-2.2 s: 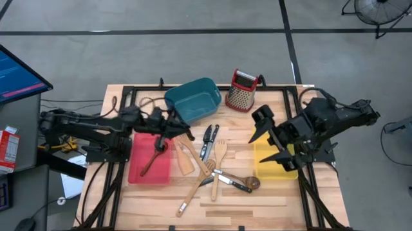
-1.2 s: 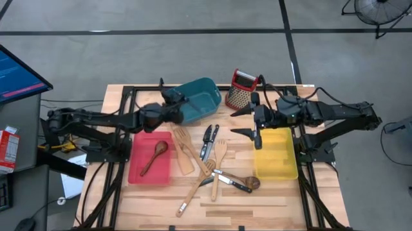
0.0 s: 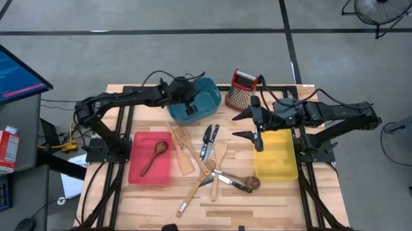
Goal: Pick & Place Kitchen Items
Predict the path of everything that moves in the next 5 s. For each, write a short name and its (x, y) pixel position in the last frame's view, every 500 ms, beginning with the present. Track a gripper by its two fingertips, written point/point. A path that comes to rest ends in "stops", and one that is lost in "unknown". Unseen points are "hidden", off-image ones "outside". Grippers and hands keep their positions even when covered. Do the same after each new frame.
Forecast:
brown spoon with metal band: (239, 179) (239, 179) (239, 179) (239, 179) (239, 179) (239, 179) (239, 179) (239, 179) (240, 178) (245, 173) (247, 171)
robot's left gripper: (196, 95)/(196, 96) (193, 103)/(194, 104) (190, 105)/(190, 105) (190, 105)/(191, 107) (193, 104)/(195, 109) (196, 123)/(195, 133) (199, 146)/(195, 155) (200, 153)/(195, 162) (198, 153)/(194, 159) (197, 154)/(196, 156) (203, 146)/(203, 148)
robot's right gripper: (232, 134)/(232, 120) (232, 134)/(232, 120) (232, 134)/(232, 120) (232, 134)/(232, 120) (232, 134)/(233, 120) (233, 134)/(233, 120) (235, 144)/(234, 130) stops

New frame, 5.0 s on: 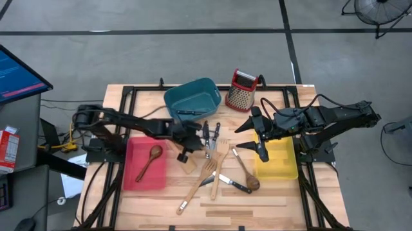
slotted wooden spatula: (196, 142) (195, 156) (196, 157) (196, 157) (196, 157) (197, 156) (198, 146) (190, 126) (150, 116) (134, 118) (167, 110)
robot's left gripper: (203, 146)/(203, 148) (195, 123)/(195, 124) (205, 144)/(202, 152) (205, 153)/(198, 164) (203, 155)/(197, 165) (201, 157)/(200, 160) (207, 149)/(206, 152) (198, 120)/(198, 123) (150, 114)/(148, 118) (130, 116)/(127, 120) (180, 106)/(180, 109)

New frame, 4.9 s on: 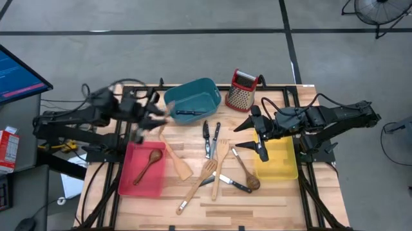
slotted wooden spatula: (166, 118) (173, 77) (179, 86) (185, 95) (181, 127) (166, 149) (179, 134) (196, 114) (200, 119) (203, 120) (206, 119)
robot's left gripper: (172, 115)/(171, 119) (173, 76)/(176, 78) (184, 84)/(185, 87) (195, 98)/(195, 99) (184, 145)/(186, 145) (164, 165)/(166, 165) (183, 118)/(184, 122) (201, 114)/(201, 118) (204, 118)/(204, 122) (209, 120)/(209, 124) (209, 120)/(209, 124)
robot's right gripper: (235, 145)/(234, 131) (235, 145)/(234, 131) (235, 145)/(234, 131) (235, 145)/(234, 131) (235, 145)/(234, 130) (232, 135)/(232, 122) (230, 131)/(230, 116) (210, 129)/(210, 114) (209, 128)/(209, 112) (208, 129)/(207, 113) (208, 124)/(208, 117)

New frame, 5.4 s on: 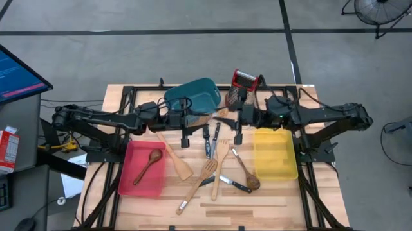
slotted wooden spatula: (207, 118) (254, 121) (276, 147) (276, 148) (277, 148) (273, 150) stops
robot's left gripper: (209, 117)/(209, 124) (208, 112)/(210, 126) (209, 114)/(210, 127) (209, 115)/(210, 128) (209, 115)/(210, 128) (206, 114)/(207, 127) (200, 126)/(203, 137) (206, 148)/(208, 159) (208, 137)/(213, 146) (207, 134)/(213, 140) (213, 145)/(214, 153)
robot's right gripper: (214, 114)/(215, 108) (253, 109)/(255, 106) (268, 127)/(271, 125) (268, 130)/(272, 129) (267, 128)/(273, 126) (261, 126)/(268, 123) (254, 122)/(261, 118) (253, 122)/(260, 118) (253, 122)/(260, 118) (252, 121)/(259, 117) (234, 133)/(238, 126)

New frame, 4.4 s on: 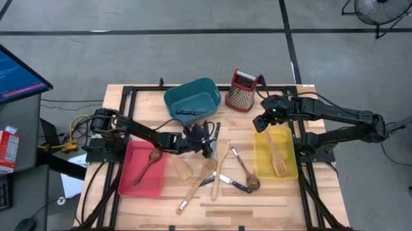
long black-handled knife: (214, 141) (214, 141) (214, 141) (214, 141) (214, 141) (214, 141) (216, 144) (216, 148) stops
robot's left gripper: (207, 133)/(213, 140) (213, 148)/(215, 155) (193, 130)/(191, 140) (181, 127)/(178, 138) stops
robot's right gripper: (253, 122)/(259, 117) (242, 128)/(247, 122) (217, 142)/(219, 135) (215, 139)/(212, 132) (218, 137)/(215, 130) (214, 136)/(211, 129) (221, 141)/(219, 135) (219, 143)/(216, 137) (222, 136)/(219, 130) (222, 138)/(218, 131) (225, 140)/(221, 133)

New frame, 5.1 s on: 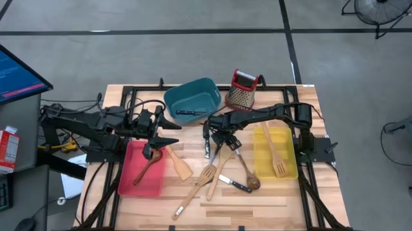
long black-handled knife: (217, 150) (212, 142) (209, 139) (216, 123) (223, 107) (242, 114) (251, 127) (231, 99) (203, 79) stops
small black paring knife: (207, 139) (203, 127) stops
robot's left gripper: (182, 129)/(179, 140) (182, 129)/(179, 140) (182, 129)/(179, 140) (181, 129)/(179, 140) (181, 129)/(179, 140) (181, 129)/(179, 140) (181, 129)/(179, 140) (181, 129)/(179, 140) (183, 115)/(184, 126) (188, 101)/(191, 114) (197, 88)/(200, 99)
robot's right gripper: (225, 140)/(222, 133) (224, 137)/(223, 134) (220, 136)/(219, 133) (222, 123)/(221, 119) (226, 110)/(226, 105) (237, 125)/(234, 120) (263, 143)/(258, 137) (221, 97)/(222, 91) (210, 87)/(213, 82) stops

